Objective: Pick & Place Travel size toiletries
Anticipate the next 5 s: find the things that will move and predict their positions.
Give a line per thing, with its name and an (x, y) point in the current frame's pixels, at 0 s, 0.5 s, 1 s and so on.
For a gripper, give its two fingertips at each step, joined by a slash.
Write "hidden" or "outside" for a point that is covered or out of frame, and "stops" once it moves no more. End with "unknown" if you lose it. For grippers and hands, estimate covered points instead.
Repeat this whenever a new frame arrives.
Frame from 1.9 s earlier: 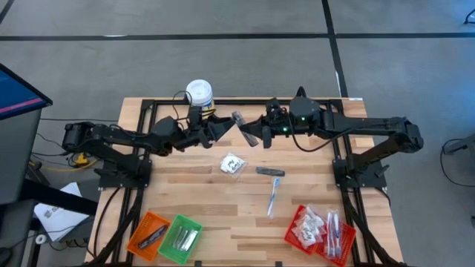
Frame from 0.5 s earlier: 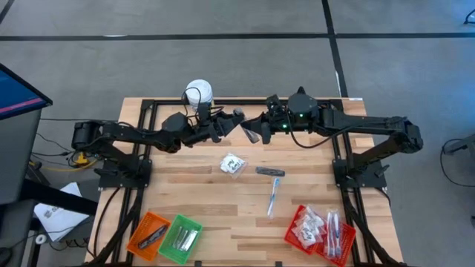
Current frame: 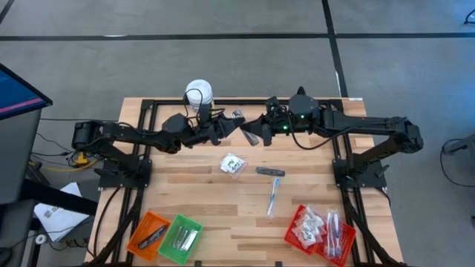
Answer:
black comb in clear wrapper: (246, 128) (242, 134) (207, 179) (164, 220) (155, 234) (152, 237) hidden hidden hidden hidden hidden
robot's left gripper: (245, 120)/(245, 120) (244, 124)/(244, 124) (211, 166)/(212, 166) (181, 217)/(181, 217) (152, 219)/(152, 219) (151, 225)/(151, 225) (153, 228)/(153, 228) (153, 230)/(153, 231) (159, 230)/(159, 231) stops
robot's right gripper: (241, 126)/(241, 126) (245, 133)/(245, 128) (275, 133)/(269, 126) (288, 178)/(279, 167) (285, 202)/(276, 189) (268, 173)/(263, 163) (263, 159)/(259, 150) (262, 158)/(259, 149) (262, 159)/(259, 149) (263, 160)/(260, 151) (265, 165)/(261, 157)

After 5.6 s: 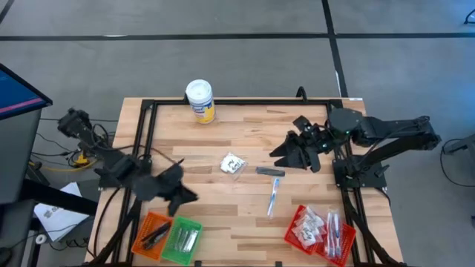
robot's left gripper: (196, 196)/(196, 199) (251, 162)/(252, 164) (274, 155)/(274, 155) (276, 151)/(276, 151) (272, 156)/(272, 156) (271, 160)/(271, 160) (260, 172)/(260, 172) (263, 164)/(263, 164) stops
robot's right gripper: (274, 164)/(269, 157) (287, 148)/(281, 138) (287, 139)/(285, 133) (290, 164)/(285, 160) (283, 155)/(283, 155) (286, 153)/(286, 153) (282, 163)/(282, 163) (279, 170)/(279, 170) (273, 171)/(276, 168) stops

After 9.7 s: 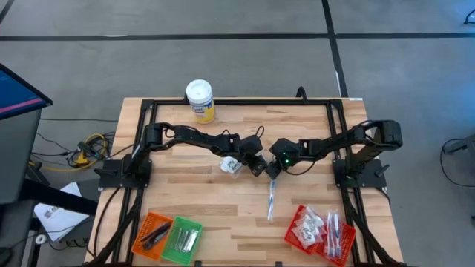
black comb in clear wrapper: (267, 166) (267, 166) (272, 136) (270, 108) (261, 111) (254, 113) (252, 114) (253, 113) (241, 127) (212, 160) (183, 192)
robot's left gripper: (259, 166)/(259, 166) (259, 164)/(259, 164) (257, 133)/(257, 133) (252, 117)/(253, 118) (251, 107)/(251, 112) (251, 106)/(250, 111) (251, 106)/(251, 110) (251, 108)/(251, 109) (251, 109)/(251, 110) (225, 124)/(225, 124) (184, 180)/(184, 180)
robot's right gripper: (266, 173)/(269, 171) (268, 170)/(268, 170) (272, 142)/(272, 142) (269, 114)/(269, 114) (255, 118)/(255, 118) (253, 119)/(253, 119) (251, 118)/(251, 118) (251, 118)/(251, 117) (251, 120)/(251, 118) (256, 135)/(253, 127) (254, 140)/(252, 132)

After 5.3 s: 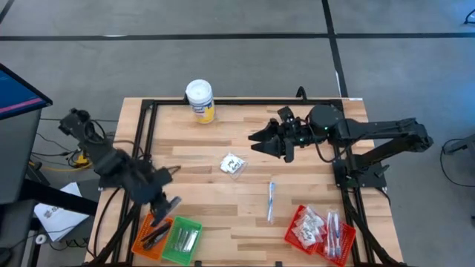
black comb in clear wrapper: (165, 212) hidden hidden hidden hidden hidden (156, 234) stops
robot's left gripper: (171, 205)/(171, 205) (160, 223)/(160, 223) (158, 230)/(158, 230) (158, 236)/(158, 236) (156, 232)/(156, 232) (155, 230)/(157, 234) (163, 223)/(165, 226) (183, 200)/(185, 202) (205, 177)/(207, 179) (222, 167)/(225, 169) (219, 161)/(225, 161)
robot's right gripper: (251, 146)/(249, 138) (249, 149)/(246, 142) (249, 150)/(246, 142) (249, 150)/(246, 142) (249, 149)/(246, 141) (249, 148)/(246, 141) (248, 146)/(245, 139) (250, 159)/(250, 153) (264, 163)/(267, 156) (282, 163)/(283, 158) (286, 156)/(283, 155)

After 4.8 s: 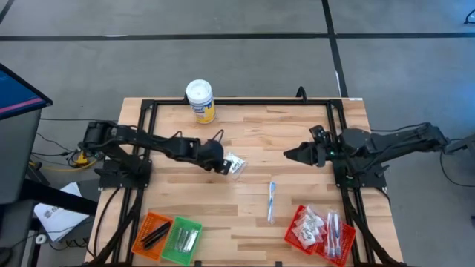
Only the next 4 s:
small clear bag with white contents: (234, 165) (234, 165) (234, 165) (234, 165) (234, 165) (234, 165) (237, 158) (241, 146) (246, 134)
robot's left gripper: (221, 166)/(225, 167) (220, 164)/(228, 163) (218, 163)/(226, 163) (219, 159)/(227, 159) (219, 163)/(226, 162) (221, 166)/(228, 165) (226, 167)/(228, 167) (232, 160)/(232, 160) (237, 139)/(237, 139)
robot's right gripper: (286, 157)/(284, 154) (290, 151)/(284, 149) (291, 149)/(284, 147) (290, 147)/(284, 145) (289, 144)/(284, 142) (289, 141)/(284, 140) (288, 140)/(284, 138) (287, 140)/(283, 138) (287, 135)/(282, 137)

